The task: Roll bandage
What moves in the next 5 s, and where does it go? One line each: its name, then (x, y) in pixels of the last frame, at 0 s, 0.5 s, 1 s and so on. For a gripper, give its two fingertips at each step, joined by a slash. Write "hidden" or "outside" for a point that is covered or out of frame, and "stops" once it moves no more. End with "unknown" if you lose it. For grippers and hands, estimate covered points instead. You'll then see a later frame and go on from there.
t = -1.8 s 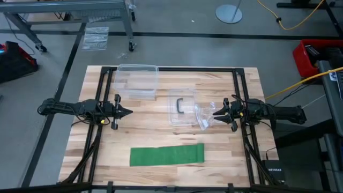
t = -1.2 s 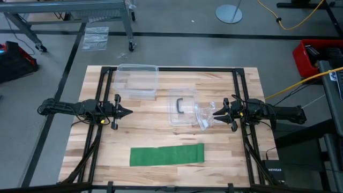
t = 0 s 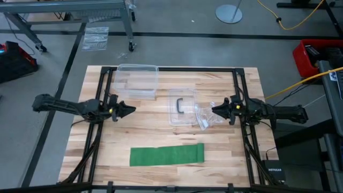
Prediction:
robot's left gripper: (137, 109)/(136, 111) (153, 113)/(154, 116) (172, 122)/(174, 125) (186, 133)/(186, 139) (187, 143)/(186, 150) (184, 150)/(182, 157) (180, 152)/(179, 159) (175, 154)/(174, 161) (189, 151)/(187, 157) (191, 154)/(189, 160) (176, 148)/(175, 154)
robot's right gripper: (212, 111)/(211, 109) (212, 108)/(211, 106) (212, 116)/(211, 114) (213, 120)/(212, 118) (216, 126)/(214, 124) (216, 126)/(215, 124) (215, 129)/(214, 128) (216, 137)/(215, 136) (214, 140)/(213, 138) stops

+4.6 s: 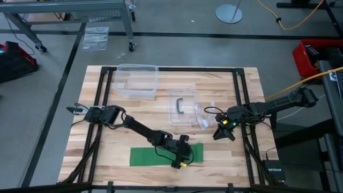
green bandage: (167, 155) (160, 154) (153, 152) stops
robot's left gripper: (188, 153)/(187, 159) (172, 146)/(171, 152) (159, 141)/(159, 148) (160, 141)/(161, 147) (162, 147)/(163, 153) (174, 143)/(175, 150) (173, 149)/(174, 156) (175, 144)/(176, 151) (174, 144)/(175, 150) (174, 141)/(174, 147) (174, 141)/(175, 145)

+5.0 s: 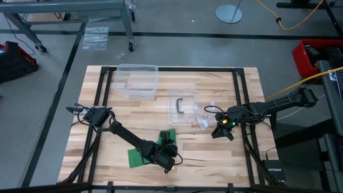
green bandage: (153, 150) (158, 151) (170, 154) (199, 137) (186, 150) (182, 152) (176, 152) (171, 148) stops
robot's left gripper: (174, 141)/(175, 145) (179, 146)/(179, 146) (194, 148)/(194, 148) (194, 126)/(194, 126) (177, 134)/(177, 134) (165, 140)/(165, 140) (156, 145)/(156, 145) (155, 145)/(155, 145) (150, 146)/(150, 146) (139, 150)/(139, 150) (133, 153)/(133, 153)
robot's right gripper: (212, 138)/(212, 136) (212, 137)/(211, 135) (212, 137)/(211, 135) (215, 139)/(214, 136) (212, 133)/(212, 130) (207, 135)/(207, 133) (201, 145)/(200, 143) (189, 152)/(189, 152) (191, 152)/(191, 152) (195, 151)/(195, 151) (198, 152)/(198, 152)

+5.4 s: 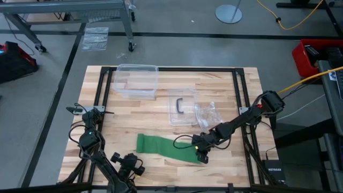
green bandage: (170, 148) (174, 149) (175, 150) (175, 150) (175, 150) (175, 150) (175, 150) (175, 150) (176, 149) (177, 149) (179, 149)
robot's left gripper: (132, 153)/(132, 153) (133, 154)/(133, 154) (131, 155)/(131, 155) (129, 156)/(129, 156) (127, 151)/(127, 151) (130, 144)/(130, 144) (138, 143)/(138, 143) (141, 144)/(141, 144) (142, 147)/(142, 147) (145, 146)/(145, 146) (150, 146)/(150, 146)
robot's right gripper: (201, 155)/(201, 155) (206, 153)/(206, 152) (206, 157)/(206, 154) (200, 159)/(201, 154) (205, 152)/(206, 146) (211, 153)/(212, 147) (205, 156)/(207, 151) (200, 157)/(203, 152) (199, 157)/(203, 153) (201, 158)/(204, 154) (207, 157)/(211, 153)

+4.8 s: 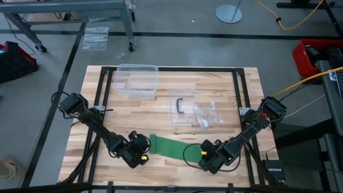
green bandage: (178, 149) (181, 150) (181, 150) (181, 150) (181, 150) (183, 150) stops
robot's left gripper: (150, 146)/(150, 146) (151, 146)/(151, 146) (156, 145)/(156, 145) (152, 140)/(152, 140) (155, 143)/(155, 143) (163, 143)/(163, 143) (157, 142)/(157, 142) (161, 145)/(161, 145) (166, 145)/(166, 145) (163, 148)/(163, 148) (167, 148)/(167, 148)

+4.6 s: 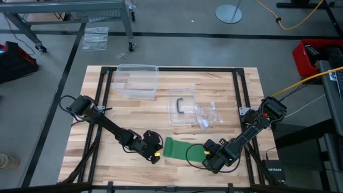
robot's left gripper: (163, 148)/(163, 148) (168, 148)/(168, 148) (174, 150)/(174, 150) (174, 141)/(174, 141) (173, 146)/(173, 146) (171, 147)/(171, 147) (170, 148)/(170, 148) (173, 148)/(173, 150) (175, 149)/(172, 154) (165, 144)/(161, 148) (168, 142)/(164, 143)
robot's right gripper: (209, 156)/(213, 152) (208, 156)/(212, 152) (204, 152)/(207, 148) (202, 151)/(205, 147) (198, 151)/(202, 147) (198, 152)/(201, 148) (196, 154)/(199, 150) (196, 154)/(199, 150) (196, 154)/(199, 150) (197, 158)/(200, 153) (195, 160)/(197, 155)

